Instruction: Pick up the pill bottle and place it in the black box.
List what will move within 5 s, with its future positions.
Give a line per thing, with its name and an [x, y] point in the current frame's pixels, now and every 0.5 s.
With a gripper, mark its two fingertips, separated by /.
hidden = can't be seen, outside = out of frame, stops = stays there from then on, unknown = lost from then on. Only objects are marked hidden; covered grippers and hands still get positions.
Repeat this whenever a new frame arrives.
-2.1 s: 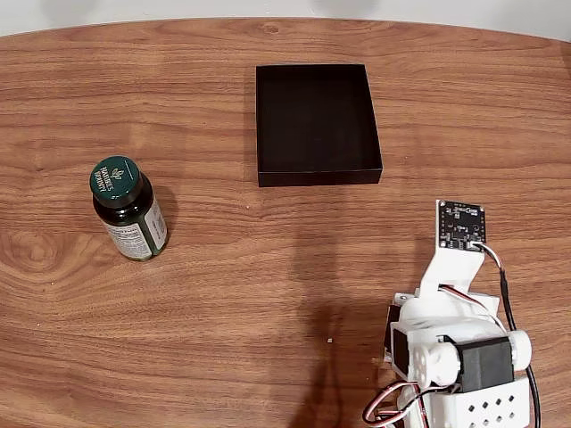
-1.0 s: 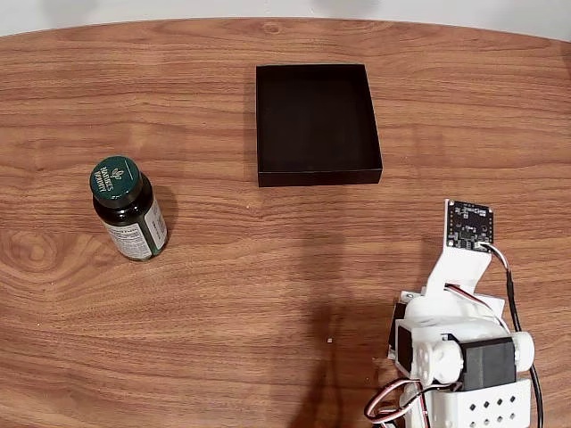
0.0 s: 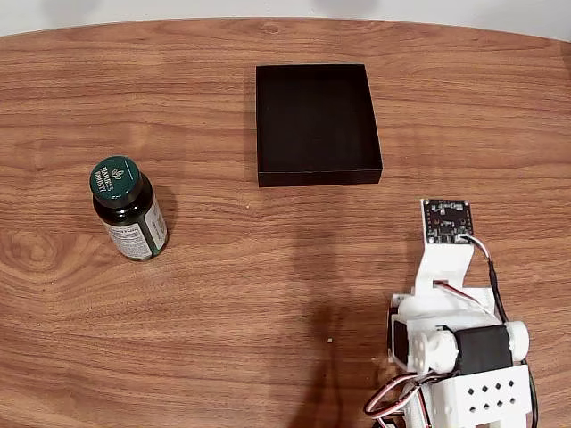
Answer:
gripper: [424, 201]/[424, 203] [423, 143]/[423, 143] [389, 93]/[389, 93] [375, 87]/[374, 96] [313, 93]/[311, 106] [253, 110]/[245, 146] [204, 138]/[201, 174] [196, 128]/[195, 164] [184, 97]/[182, 132] [146, 115]/[146, 147] [139, 123]/[140, 153]

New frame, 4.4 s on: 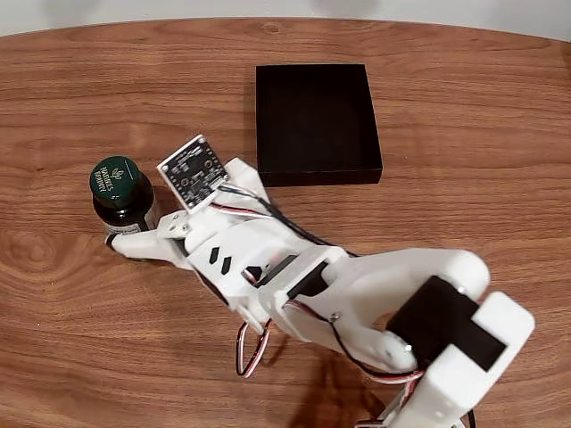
green-capped pill bottle: [129, 210] [129, 209] [129, 208] [120, 201] [124, 185] [137, 162] [211, 111] [301, 53] [325, 45] [324, 55] [314, 77]
gripper: [153, 109]/[153, 143] [140, 122]/[141, 153] [133, 119]/[133, 148] [115, 124]/[116, 142] [114, 127]/[116, 144] [129, 88]/[129, 110] [235, 5]/[230, 26] outside outside outside/[357, 10] [348, 21]/[338, 35]

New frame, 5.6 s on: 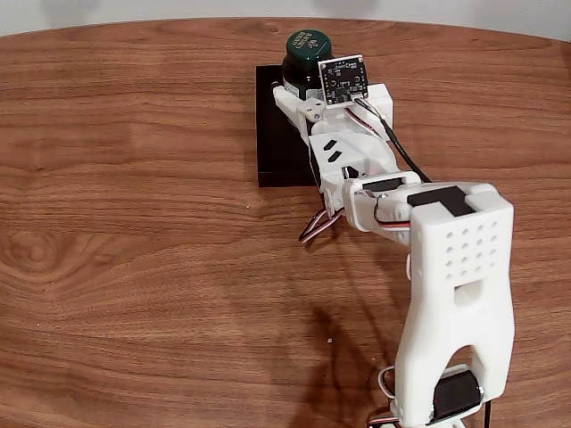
gripper: [344, 21]/[334, 37] [343, 39]/[330, 65] [349, 29]/[336, 60] [367, 17]/[351, 49] [386, 26]/[370, 57] [393, 55]/[379, 85] [398, 85]/[390, 116] [395, 140]/[400, 168] [394, 184]/[398, 193] [395, 205]/[395, 205] [399, 210]/[399, 210]

